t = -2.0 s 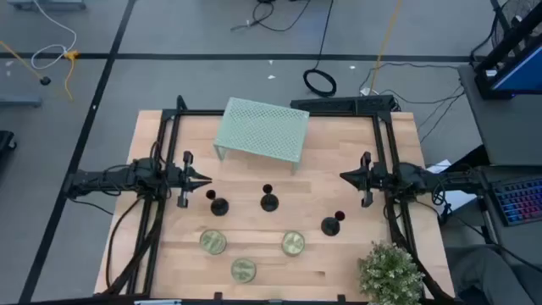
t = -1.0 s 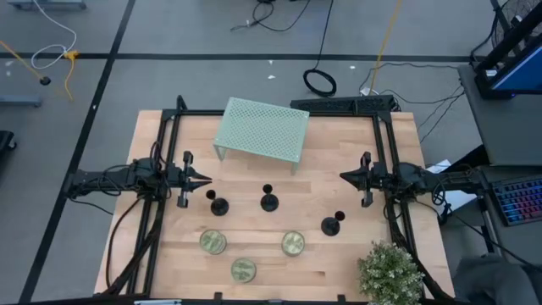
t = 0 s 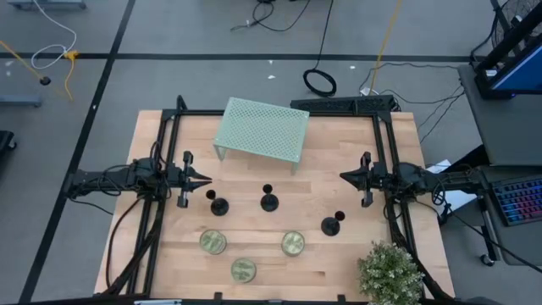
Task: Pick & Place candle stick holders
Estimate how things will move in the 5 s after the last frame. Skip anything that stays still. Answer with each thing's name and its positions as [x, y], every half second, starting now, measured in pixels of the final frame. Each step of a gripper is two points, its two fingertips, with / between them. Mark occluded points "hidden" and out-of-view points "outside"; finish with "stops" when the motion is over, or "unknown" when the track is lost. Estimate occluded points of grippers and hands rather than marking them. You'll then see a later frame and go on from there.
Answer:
robot's left gripper: [212, 180]/[212, 182] [212, 180]/[212, 182] [212, 180]/[212, 182] [212, 180]/[212, 182] [212, 180]/[212, 182] [212, 176]/[212, 179] [212, 172]/[212, 174] [209, 170]/[209, 173] [211, 171]/[211, 174] [215, 164]/[214, 177] [207, 180]/[206, 191]
robot's right gripper: [340, 176]/[340, 176] [340, 176]/[340, 176] [340, 176]/[340, 176] [340, 176]/[340, 176] [340, 176]/[340, 176] [344, 169]/[344, 169] [349, 164]/[349, 164] [344, 168]/[344, 166] [347, 172]/[346, 162] [340, 180]/[338, 168] [328, 185]/[326, 173]

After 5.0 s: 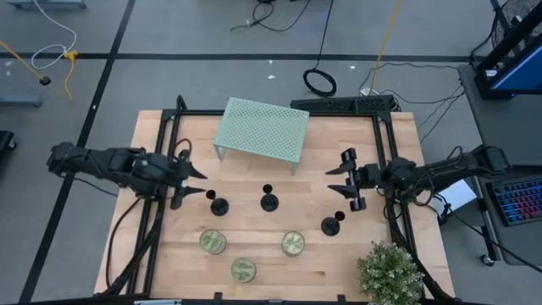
black candlestick holder: [218, 203] [219, 202] [220, 202] [229, 167] [236, 125] [238, 108] [239, 101] stops
robot's left gripper: [207, 180]/[206, 191] [218, 191]/[218, 201] [222, 198]/[222, 200] [220, 149]/[221, 150] [239, 101]/[239, 102] [239, 91]/[239, 92] [236, 91]/[240, 95] [230, 103]/[234, 110] [235, 179]/[231, 186] [246, 189]/[245, 196] [259, 190]/[258, 198]
robot's right gripper: [328, 185]/[326, 173] [326, 185]/[324, 174] [326, 185]/[325, 174] [324, 180]/[324, 169] [317, 180]/[317, 170] [313, 183]/[313, 173] [313, 184]/[312, 173] [313, 190]/[312, 175] stops

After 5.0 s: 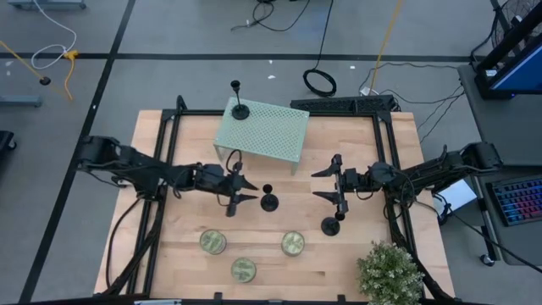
black candlestick holder: [268, 199] [268, 199] [268, 198] [266, 187] [263, 174] [260, 152] [257, 124] [257, 112] [261, 110] stops
robot's left gripper: [259, 190]/[258, 198] [267, 191]/[267, 199] [274, 194]/[274, 197] [273, 196]/[273, 197] [267, 181]/[267, 182] [265, 139]/[266, 140] [256, 110]/[256, 111] [258, 103]/[258, 103] [264, 103]/[265, 104] [266, 104]/[267, 106] [265, 106]/[268, 109]

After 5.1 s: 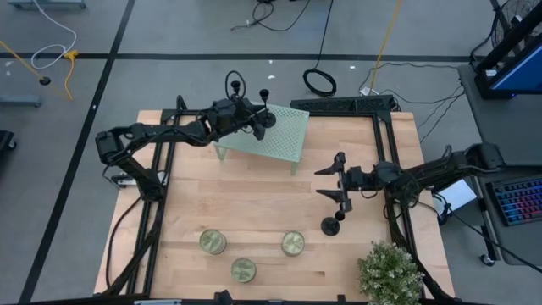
black candlestick holder: [333, 224] [333, 224] [333, 224] [333, 224] [333, 224] [333, 224] [321, 209] [301, 185] [286, 161] [290, 133] [293, 116]
robot's left gripper: [265, 106]/[268, 109] [264, 110]/[267, 114] [257, 119]/[259, 123] [258, 128]/[260, 133] [244, 133]/[245, 139] [224, 138]/[225, 143] [223, 140]/[224, 145] [222, 144]/[223, 149] stops
robot's right gripper: [316, 189]/[315, 173] [337, 228]/[326, 214] [338, 235]/[327, 222] [332, 229]/[323, 214] [335, 227]/[327, 214] [333, 224]/[329, 217] [329, 226]/[328, 225] [297, 206]/[297, 205] [276, 151]/[276, 150] [287, 103]/[287, 103] [286, 101]/[287, 100]

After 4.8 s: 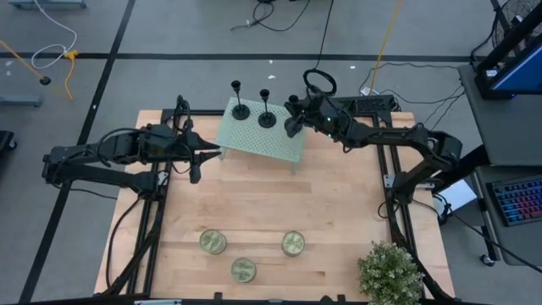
robot's left gripper: [220, 147]/[221, 152] [220, 147]/[221, 152] [219, 148]/[220, 153] [213, 164]/[213, 169] [215, 211]/[214, 216] [210, 240]/[209, 245] [214, 240]/[213, 245] [216, 237]/[215, 242] [216, 230]/[216, 234] [213, 228]/[212, 232] [210, 225]/[209, 230]
robot's right gripper: [285, 103]/[285, 103] [284, 104]/[287, 101] [283, 109]/[290, 100] [294, 129]/[301, 118] [291, 171]/[294, 158] [289, 184]/[290, 169] [289, 184]/[290, 169] [290, 185]/[290, 171] [290, 192]/[289, 177] [291, 202]/[289, 188] [291, 202]/[289, 188]

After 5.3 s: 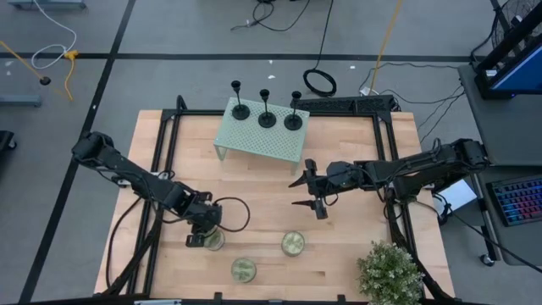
green candle in glass jar: [212, 238] [217, 214] [223, 169] [226, 136] [228, 126] stops
robot's left gripper: [210, 225]/[209, 228] [217, 211]/[217, 211] [218, 147]/[218, 147] [220, 121]/[220, 121] [223, 115]/[223, 115] [224, 112]/[226, 115] [215, 109]/[217, 112] [222, 169]/[222, 169] [232, 233]/[231, 234] [237, 258]/[234, 261] [242, 270]/[235, 278]
robot's right gripper: [291, 202]/[289, 188] [291, 202]/[288, 187] [288, 200]/[285, 184] [286, 195]/[285, 179] [286, 195]/[285, 179] [286, 195]/[285, 179] [285, 196]/[283, 181] [288, 212]/[285, 196] [292, 219]/[287, 204] [296, 221]/[292, 206] [299, 221]/[294, 207]

